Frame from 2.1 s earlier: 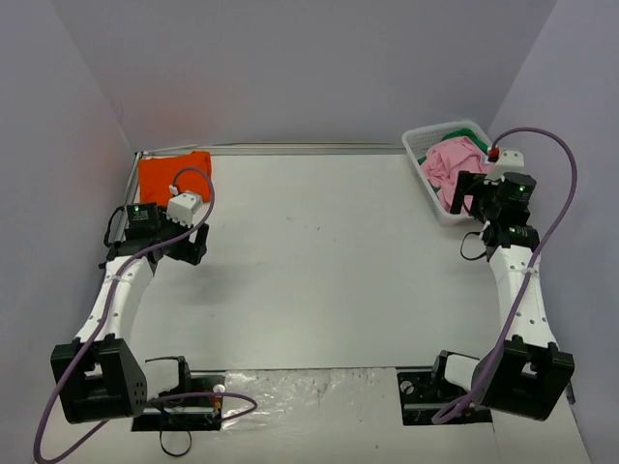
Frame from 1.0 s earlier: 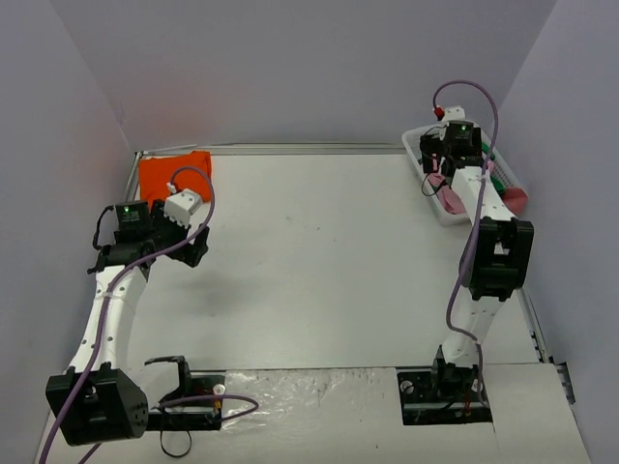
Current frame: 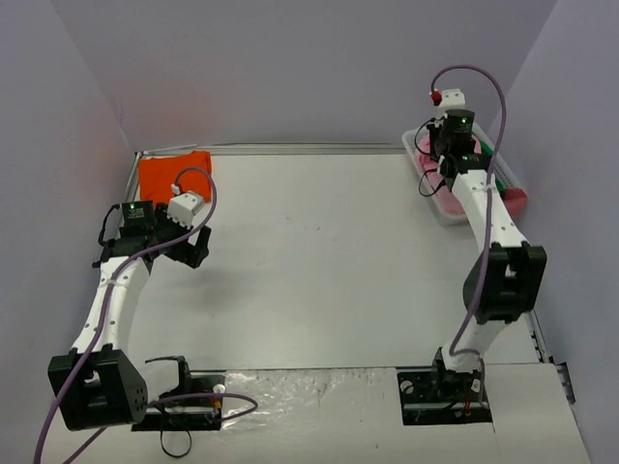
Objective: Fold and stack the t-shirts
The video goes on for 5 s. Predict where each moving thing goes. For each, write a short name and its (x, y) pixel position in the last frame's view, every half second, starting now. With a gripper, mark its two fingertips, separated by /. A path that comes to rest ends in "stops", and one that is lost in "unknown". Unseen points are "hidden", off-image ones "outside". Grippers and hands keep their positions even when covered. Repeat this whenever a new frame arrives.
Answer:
pink t-shirt: (452, 171) (361, 245) (360, 246) (360, 246) (360, 246) (355, 244) (336, 237) (300, 235) (296, 232) (289, 214) (264, 229)
robot's left gripper: (178, 237)/(206, 252) (181, 236)/(209, 251) (197, 238)/(222, 255) (249, 200)/(267, 219) (290, 202)/(310, 210) (317, 196)/(317, 196) (289, 166)/(290, 166) (272, 172)/(273, 173) (276, 177)/(277, 178) (243, 119)/(245, 120) (240, 143)/(242, 145)
robot's right gripper: (438, 145)/(442, 144) (390, 196)/(422, 175) (382, 230)/(408, 211) (380, 250)/(404, 232) (387, 252)/(412, 235) (388, 257)/(412, 242) (389, 260)/(413, 245) (388, 261)/(412, 245) (385, 259)/(408, 242) (383, 261)/(406, 243) (366, 243)/(385, 222)

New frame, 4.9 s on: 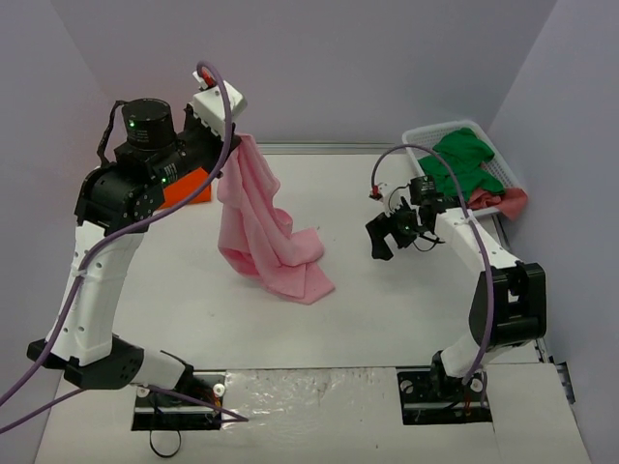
pink t-shirt: (265, 229) (260, 230) (262, 238) (266, 239) (271, 238) (318, 237) (333, 230) (346, 229) (347, 232) (346, 232) (315, 188)
robot's left gripper: (240, 139)/(241, 140) (229, 142)/(230, 143) (243, 154)/(245, 155) (252, 155)/(254, 155) (248, 158)/(259, 165) (260, 195)/(279, 212) (279, 260)/(294, 276) (277, 269)/(292, 282) (300, 266)/(305, 270) (295, 254)/(296, 255) (201, 130)/(202, 130)
robot's right gripper: (373, 256)/(394, 236) (334, 172)/(346, 144) (275, 194)/(279, 171) (258, 199)/(259, 189) (291, 191)/(292, 190) (332, 177)/(333, 176) (367, 163)/(368, 162) (377, 164)/(378, 162) (377, 171)/(378, 170) (384, 172)/(385, 171) (412, 138)/(413, 136)

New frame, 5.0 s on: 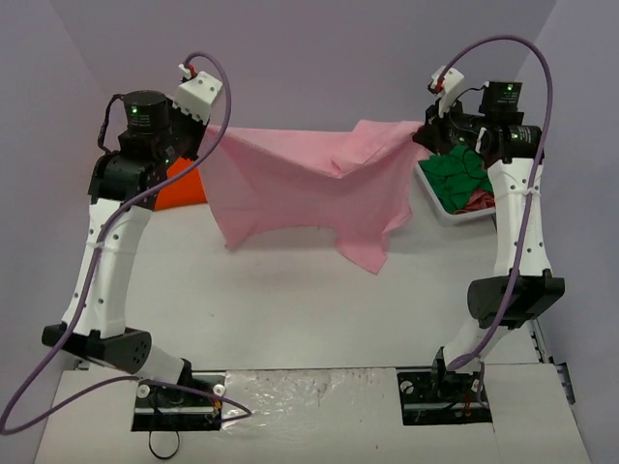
pink t-shirt: (312, 185) (329, 199) (334, 229) (322, 216) (308, 198) (325, 218) (333, 226) (333, 226) (329, 226) (315, 229) (312, 234)
robot's left gripper: (198, 128)/(199, 129) (190, 170)/(192, 171) (202, 168)/(204, 169) (218, 139)/(219, 139) (172, 185)/(175, 187) (197, 243)/(203, 259) (239, 206)/(240, 207) (261, 190)/(262, 191) (261, 195)/(262, 196) (254, 195)/(255, 195) (251, 198)/(252, 198)
robot's right gripper: (413, 137)/(415, 135) (420, 159)/(421, 158) (423, 148)/(425, 146) (409, 127)/(410, 126) (436, 168)/(439, 166) (426, 216)/(453, 191) (407, 196)/(408, 195) (377, 183)/(379, 182) (361, 199)/(362, 198) (331, 209)/(333, 208) (340, 220)/(341, 219)

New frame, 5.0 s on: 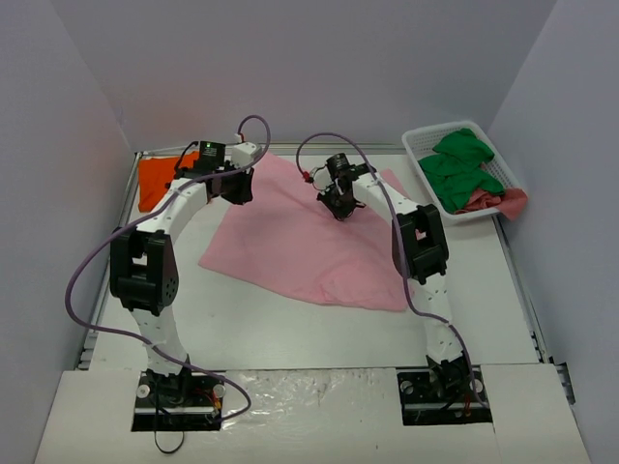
pink t-shirt: (311, 235) (316, 224) (316, 217) (315, 210) (315, 210) (315, 210) (315, 210) (315, 210) (315, 211) (314, 215) (311, 221)
robot's left gripper: (251, 198)/(252, 198) (251, 200)/(252, 200) (244, 199)/(245, 199) (240, 195)/(241, 196) (234, 228)/(236, 231) (213, 237)/(214, 241) (211, 246)/(212, 252) (209, 247)/(211, 255) (211, 250)/(211, 251) (212, 263)/(212, 264) (211, 277)/(211, 278)
robot's right gripper: (339, 221)/(340, 220) (347, 202)/(348, 201) (338, 185)/(339, 184) (338, 181)/(344, 176) (373, 217)/(381, 208) (383, 258)/(391, 251) (388, 261)/(396, 254) (388, 262)/(396, 255) (389, 263)/(396, 256) (380, 247)/(388, 241) (368, 242)/(375, 238)

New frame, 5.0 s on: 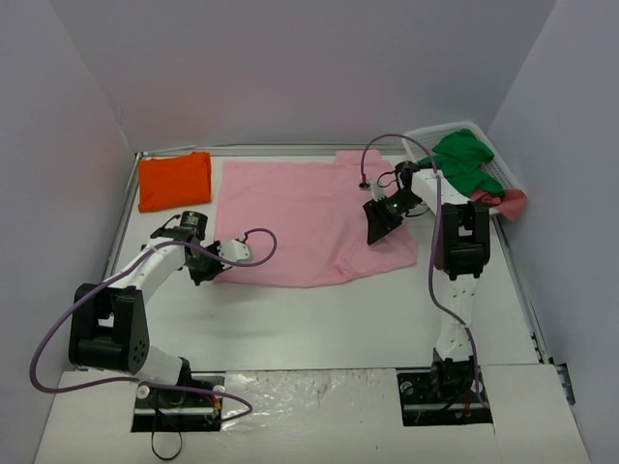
robot's left gripper: (211, 277)/(211, 278) (213, 277)/(213, 278) (214, 278)/(214, 279) (208, 277)/(208, 278) (204, 285)/(204, 286) (200, 291)/(200, 293) (199, 284)/(199, 286) (198, 272)/(198, 273) (200, 263)/(200, 264) (206, 251)/(206, 252) (208, 253)/(208, 254)
robot's right gripper: (368, 242)/(375, 238) (359, 244)/(364, 239) (361, 245)/(362, 244) (376, 243)/(377, 242) (388, 250)/(389, 249) (398, 253)/(399, 252) (397, 243)/(398, 242) (394, 232)/(395, 230) (390, 217)/(391, 216) (387, 218)/(388, 217) (383, 224)/(387, 220)

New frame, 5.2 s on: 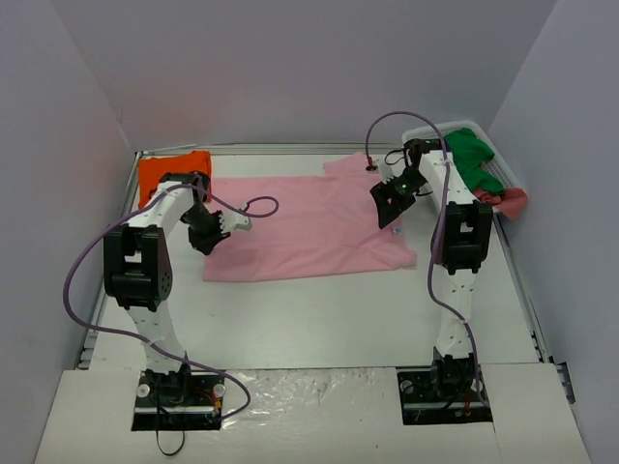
pink t-shirt: (306, 223) (306, 223) (306, 223) (306, 223) (306, 223) (306, 223) (306, 224) (306, 225) (306, 230) (307, 242) (308, 256)
robot's left gripper: (208, 253)/(208, 255) (206, 243)/(208, 249) (207, 251)/(208, 252) (210, 260)/(212, 264) (208, 273)/(211, 278) (209, 276)/(211, 280) (209, 276)/(210, 279) (210, 278)/(210, 279) (209, 282)/(210, 283) (206, 310)/(206, 311) (202, 319)/(202, 320)
robot's right gripper: (380, 227)/(390, 219) (386, 227)/(398, 217) (397, 251)/(399, 249) (396, 258)/(405, 251) (401, 258)/(413, 250) (411, 265)/(425, 256) (407, 267)/(416, 261) (409, 269)/(410, 268) (412, 277)/(413, 276) (414, 285)/(415, 285) (420, 299)/(421, 298)

